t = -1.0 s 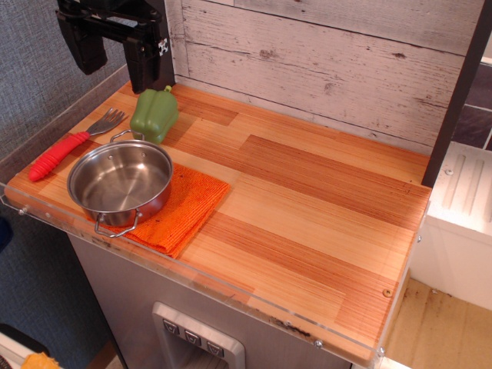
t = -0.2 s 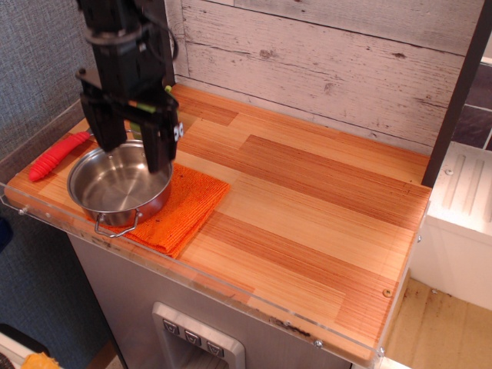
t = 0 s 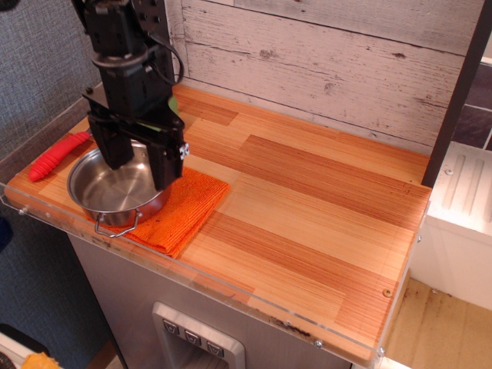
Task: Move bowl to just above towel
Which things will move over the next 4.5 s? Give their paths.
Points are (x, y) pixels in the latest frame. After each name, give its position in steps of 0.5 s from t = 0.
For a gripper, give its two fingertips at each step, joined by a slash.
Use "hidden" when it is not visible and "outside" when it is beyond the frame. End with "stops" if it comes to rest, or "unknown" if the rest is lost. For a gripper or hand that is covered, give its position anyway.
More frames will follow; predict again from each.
steel bowl with handles: (121, 184) (121, 184) (121, 184) (126, 171) (123, 112) (221, 104) (239, 125) (233, 145) stops
orange towel: (160, 202) (160, 202) (160, 202) (166, 206) (173, 211) stops
black robot gripper: (119, 165)/(166, 187) (129, 190)/(172, 212) (148, 198)/(171, 214) (156, 190)/(165, 196) (153, 120)/(162, 125) (244, 112)/(254, 117) (261, 132)/(271, 138) (239, 130)/(265, 141) (178, 61)/(233, 79) (121, 60)/(171, 82)

